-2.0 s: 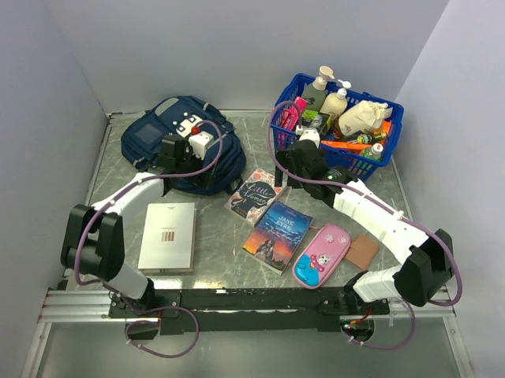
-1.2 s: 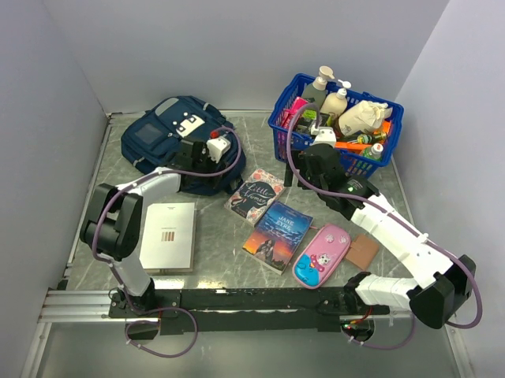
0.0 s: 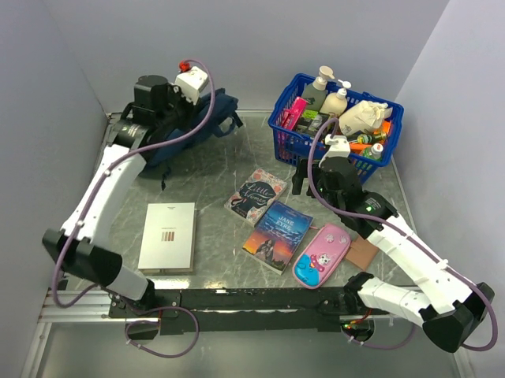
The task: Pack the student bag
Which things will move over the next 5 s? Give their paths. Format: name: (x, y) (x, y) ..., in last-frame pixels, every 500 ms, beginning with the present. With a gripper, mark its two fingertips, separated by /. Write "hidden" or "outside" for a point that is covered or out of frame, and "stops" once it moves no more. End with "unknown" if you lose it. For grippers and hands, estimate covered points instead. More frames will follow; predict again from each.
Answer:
navy blue backpack: (181, 132) (194, 168) (199, 200) (202, 220) stops
robot's left gripper: (196, 110)/(196, 110) (203, 160)/(203, 160) (210, 212)/(214, 229) (203, 184)/(215, 196) (211, 192)/(220, 204) (217, 198)/(217, 198) (217, 194)/(217, 194) (214, 194)/(214, 194) (214, 193)/(214, 193) stops
robot's right gripper: (294, 178)/(321, 178) (293, 179)/(321, 179) (286, 180)/(312, 180) (261, 182)/(283, 181) (246, 189)/(261, 189) (246, 206)/(257, 206) (245, 202)/(255, 203) (243, 199)/(254, 200) (240, 202)/(246, 203) (245, 208)/(245, 208) (248, 216)/(257, 217)

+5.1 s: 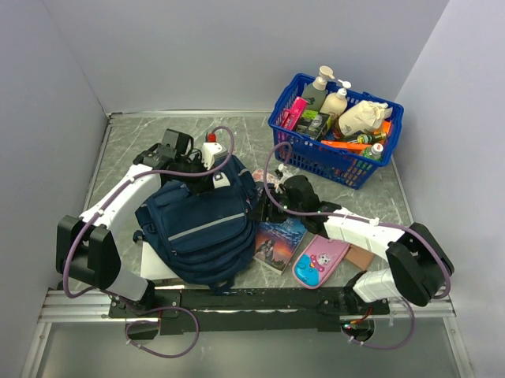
white book: (169, 245) (169, 245) (168, 245) (168, 245) (167, 246) (159, 249) stops
robot's left gripper: (214, 190)/(214, 190) (214, 190)/(214, 190) (213, 191)/(213, 191) (213, 191)/(213, 191) (214, 197)/(214, 197) (208, 201)/(208, 201) (212, 199)/(212, 199) (216, 200)/(216, 200) stops
robot's right gripper: (248, 216)/(258, 216) (239, 205)/(248, 205) (235, 204)/(240, 204) (245, 209)/(245, 209) (243, 201)/(249, 201) (254, 214)/(259, 212) (252, 221)/(257, 218) (243, 219)/(247, 216) (235, 219)/(240, 217) (239, 222)/(241, 221) (250, 226)/(251, 225)

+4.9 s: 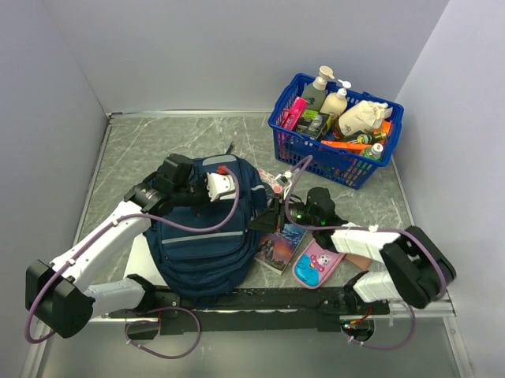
navy blue backpack: (204, 225) (204, 224) (204, 224) (209, 224) (212, 228) (214, 228) stops
robot's left gripper: (219, 201)/(219, 201) (218, 199)/(218, 199) (217, 199)/(217, 199) (218, 194)/(218, 194) (222, 168)/(223, 168) (249, 190)/(245, 200) (253, 208)/(246, 217) (254, 216)/(250, 220) (253, 214)/(253, 214) (245, 194)/(240, 203) (253, 202)/(248, 212)
robot's right gripper: (247, 225)/(249, 223) (247, 227)/(251, 223) (247, 221)/(247, 221) (254, 218)/(254, 218) (261, 221)/(261, 221) stops

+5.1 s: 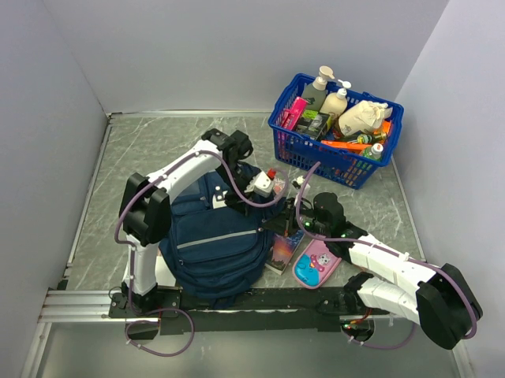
navy blue backpack: (215, 231) (215, 231) (215, 229) (216, 224) (214, 221) (215, 223) (218, 225) (219, 210) (216, 204) (214, 198) (215, 194)
Jane Eyre book: (278, 237) (278, 237) (278, 236) (278, 235) (279, 235) (279, 235) (279, 235) (280, 232) (283, 227) (288, 221) (291, 217)
Little Women book: (256, 196) (256, 196) (256, 196) (256, 196) (256, 196) (256, 196) (256, 196) (255, 194) (255, 191) hidden (252, 179)
robot's left gripper: (253, 207)/(247, 217) (254, 209)/(250, 215) (252, 197)/(252, 197) (240, 183)/(240, 190) (236, 188)/(236, 202) (241, 200)/(240, 211) (245, 211)/(245, 211) (243, 181)/(243, 181) (241, 179)/(241, 179) (240, 173)/(240, 173) (240, 166)/(240, 166)
robot's right gripper: (263, 224)/(263, 224) (263, 225)/(263, 225) (263, 223)/(263, 223) (264, 212)/(264, 212) (264, 206)/(264, 206) (266, 211)/(266, 211) (265, 218)/(265, 218) (267, 204)/(267, 204) (262, 209)/(262, 209) (239, 213)/(239, 213) (212, 222)/(212, 222)

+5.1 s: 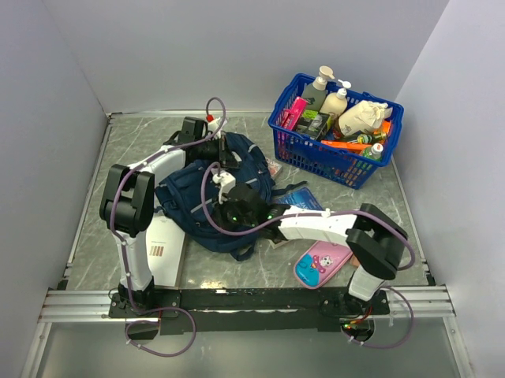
robot's left gripper: (239, 166)/(239, 166) (238, 161)/(238, 161) (226, 148)/(240, 152) (226, 141)/(240, 146) (227, 146)/(238, 151) (227, 148)/(238, 153) (225, 149)/(237, 155) (230, 150)/(242, 158) stops
robot's right gripper: (208, 222)/(208, 222) (207, 229)/(227, 216) (318, 200)/(342, 213) (357, 228)/(374, 250) (362, 232)/(379, 251) (363, 235)/(380, 252) (367, 234)/(373, 242) (360, 217)/(372, 235) (350, 231)/(367, 252) (352, 238)/(369, 258) (354, 232)/(369, 250)

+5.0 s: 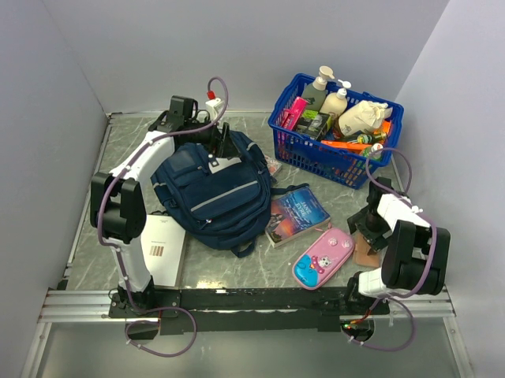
brown wallet: (367, 250) (364, 235) (348, 216) (302, 180) (286, 179) (285, 181) (283, 184) (280, 186) (260, 185) (243, 181) (241, 177)
robot's left gripper: (231, 147)/(241, 155) (231, 146)/(242, 153) (230, 149)/(241, 156) (224, 162)/(230, 175) (229, 204)/(233, 226) (228, 188)/(236, 209) (228, 192)/(233, 206) (229, 186)/(230, 189) (226, 181)/(226, 181) (226, 175)/(226, 175) (227, 175)/(227, 175)
robot's right gripper: (353, 234)/(369, 253) (358, 224)/(363, 230) (351, 207)/(352, 208) (305, 181)/(306, 181) (290, 178)/(290, 179) (288, 183)/(289, 183) (288, 184)/(289, 184) (286, 187)/(286, 187) (268, 185)/(268, 185) (252, 180)/(252, 180) (250, 175)/(250, 175)

